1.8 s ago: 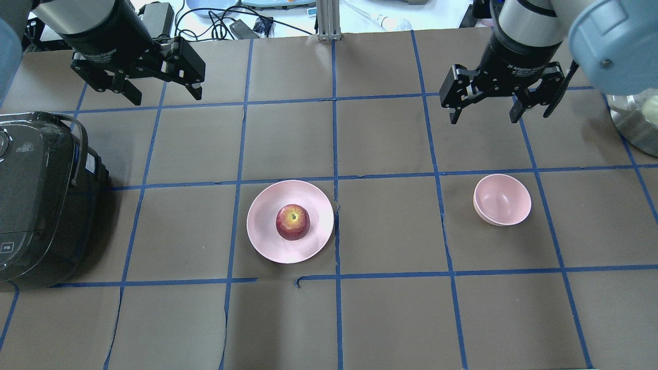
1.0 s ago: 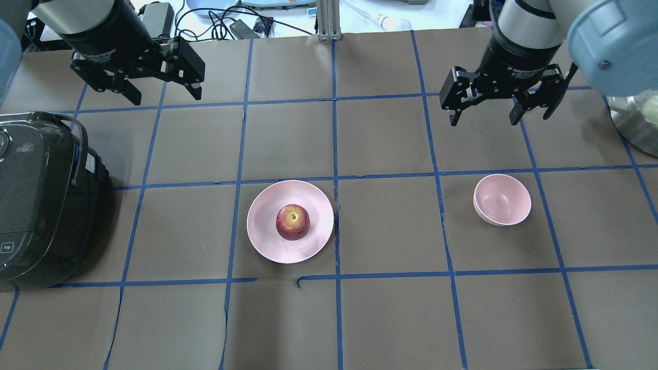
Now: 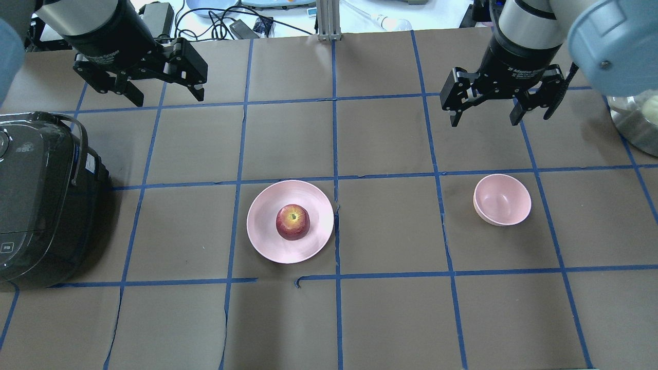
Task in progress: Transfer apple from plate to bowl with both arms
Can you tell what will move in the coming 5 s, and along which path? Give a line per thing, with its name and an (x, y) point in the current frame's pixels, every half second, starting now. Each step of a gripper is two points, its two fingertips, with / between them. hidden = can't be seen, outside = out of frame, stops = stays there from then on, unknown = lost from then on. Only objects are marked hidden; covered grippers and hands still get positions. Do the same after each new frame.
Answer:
red apple: (293, 222) (293, 222) (293, 222) (293, 222) (293, 222) (293, 222) (293, 222) (293, 222) (295, 223) (294, 221) (297, 186)
small pink bowl: (502, 199) (502, 199) (502, 199) (502, 199) (502, 199) (502, 199) (502, 199) (502, 199) (500, 197) (481, 186) (419, 196)
robot's left gripper: (145, 102)/(201, 97) (145, 102)/(200, 97) (146, 110)/(201, 105) (145, 114)/(200, 109) (191, 136)/(241, 128) (251, 174)/(293, 166) (267, 199)/(307, 192) (273, 218)/(310, 211) (277, 225)/(312, 218) (280, 223)/(310, 219) (281, 188)/(313, 184)
robot's right gripper: (454, 122)/(509, 122) (455, 122)/(509, 121) (461, 121)/(516, 120) (464, 121)/(518, 119) (513, 125)/(563, 121) (518, 154)/(560, 150) (503, 193)/(541, 191) (502, 202)/(535, 200) (516, 200)/(521, 200) (502, 191)/(504, 191) (442, 201)/(444, 202)

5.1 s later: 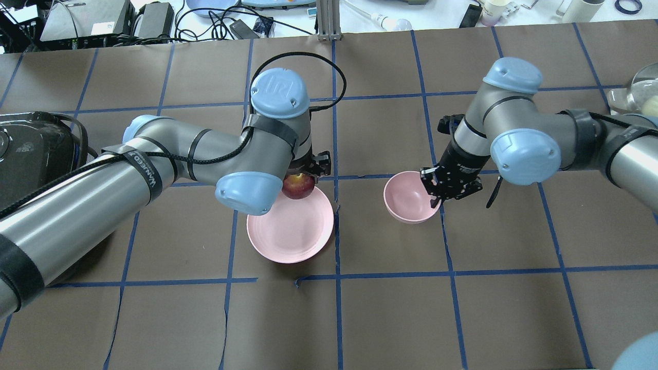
red apple: (297, 182) (306, 165) (311, 162) (316, 163) (331, 172) (361, 187) (389, 200) (398, 207) (397, 210) stops
small pink bowl: (411, 197) (390, 207) (392, 210) stops
robot's left gripper: (282, 184)/(314, 179) (295, 165)/(328, 156) (297, 165)/(329, 156) (298, 169)/(331, 158) (311, 176)/(342, 163) (347, 192)/(377, 176) (379, 206)/(408, 190) (381, 214)/(409, 199) (379, 218)/(407, 203) (377, 216)/(411, 198) (361, 193)/(401, 177)
robot's right gripper: (434, 204)/(436, 204) (408, 219)/(410, 219) (415, 216)/(417, 217) (410, 214)/(424, 216) (416, 178)/(454, 187) (477, 142)/(520, 148) (503, 128)/(546, 134) (507, 123)/(552, 129) (507, 122)/(552, 127) (509, 117)/(554, 123) (516, 106)/(564, 112)

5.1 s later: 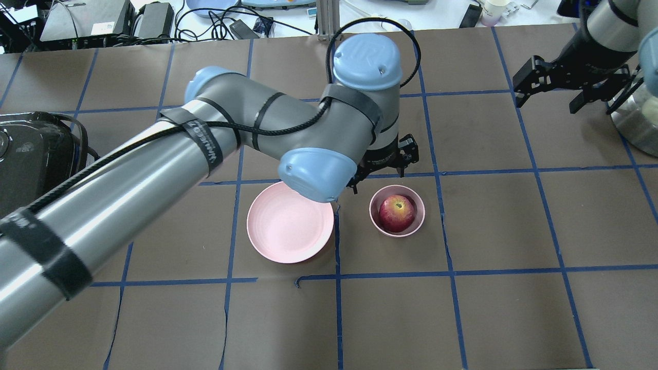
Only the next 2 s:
robot's left gripper: (356, 189)/(398, 174) (291, 169)/(346, 161) (184, 129)/(239, 121) (149, 108)/(204, 103) (148, 107)/(203, 103)
robot's right gripper: (517, 103)/(567, 109) (496, 97)/(551, 102) (461, 107)/(515, 113) (457, 112)/(512, 118) (458, 113)/(513, 119)

